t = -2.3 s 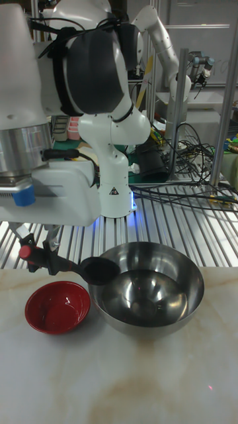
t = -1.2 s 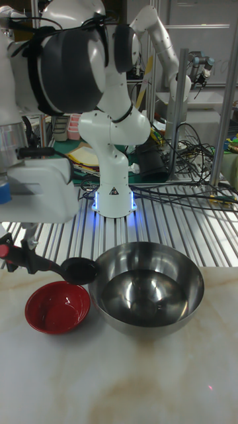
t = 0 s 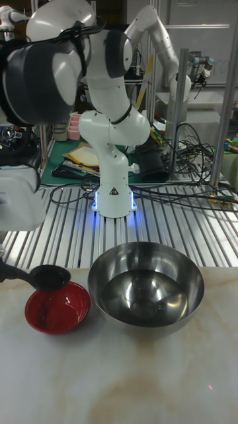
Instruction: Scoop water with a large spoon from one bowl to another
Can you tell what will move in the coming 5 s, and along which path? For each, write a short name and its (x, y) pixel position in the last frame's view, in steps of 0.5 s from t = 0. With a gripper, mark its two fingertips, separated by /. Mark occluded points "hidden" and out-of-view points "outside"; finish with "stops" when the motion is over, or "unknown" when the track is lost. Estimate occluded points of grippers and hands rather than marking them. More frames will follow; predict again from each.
large black spoon with red-tipped handle: (22, 274) (17, 276) (12, 278) (13, 282) (15, 286) (16, 290) (16, 292) (16, 294) (17, 295) (20, 295) (23, 295)
robot gripper: (0, 279)/(0, 281) outside outside outside (0, 289)/(0, 293) (0, 291)/(3, 296) (0, 293)/(3, 299) (0, 295)/(3, 301) (0, 296)/(4, 302) (0, 295)/(7, 302) (0, 294)/(10, 301)

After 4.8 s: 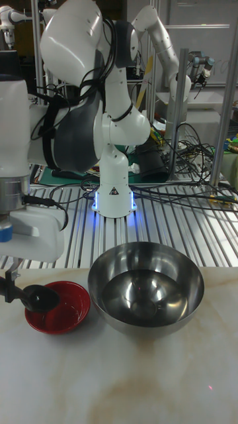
large black spoon with red-tipped handle: (21, 295) (25, 294) (27, 293) (28, 292) (29, 291) (31, 289) (33, 287) (34, 286) (36, 283) (37, 280) (37, 277)
robot gripper: (0, 295)/(8, 301) (0, 293)/(13, 301) (0, 292)/(15, 300) (0, 291)/(16, 300) (0, 291)/(17, 299) (1, 290)/(19, 299) (3, 288)/(21, 298) (5, 287)/(23, 298) (6, 285)/(25, 297) (8, 283)/(26, 295) (9, 281)/(27, 294)

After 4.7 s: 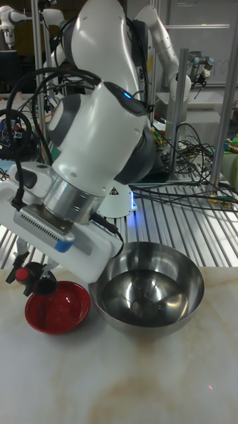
large black spoon with red-tipped handle: (37, 279) (37, 276) (38, 273) (38, 271) (39, 269) (40, 271) (45, 273) (50, 275) (51, 272) (52, 264) (63, 260)
robot gripper: (9, 282)/(27, 295) (10, 280)/(28, 293) (11, 278)/(29, 292) (14, 276)/(31, 291) (16, 276)/(33, 290) (17, 277)/(34, 292) (19, 281)/(38, 293) (22, 284)/(41, 294) (20, 284)/(41, 291) (20, 278)/(42, 283) (31, 272)/(52, 278)

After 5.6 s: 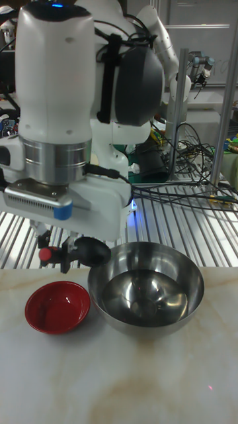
large black spoon with red-tipped handle: (76, 254) (84, 255) (93, 257) (100, 262) (108, 269) (116, 276) (120, 283) (125, 290) (125, 290) (125, 290) (131, 293)
robot gripper: (43, 265)/(64, 272) (51, 266)/(72, 273) (62, 267)/(81, 274) (69, 271)/(88, 279) (77, 277)/(96, 285) (85, 284)/(104, 292) (90, 290)/(108, 298) (93, 296)/(112, 303) (94, 296)/(112, 303) (94, 296)/(112, 303) (89, 294)/(117, 305)

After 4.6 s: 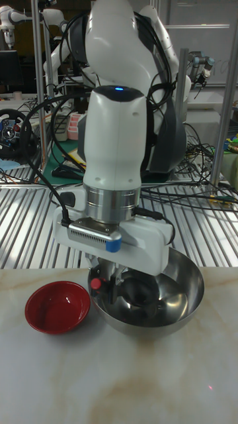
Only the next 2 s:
large black spoon with red-tipped handle: (125, 290) (132, 294) (140, 297) stops
robot gripper: (94, 296)/(112, 303) (88, 293)/(119, 305) (83, 290)/(125, 308) (83, 289)/(128, 307) (83, 288)/(129, 306)

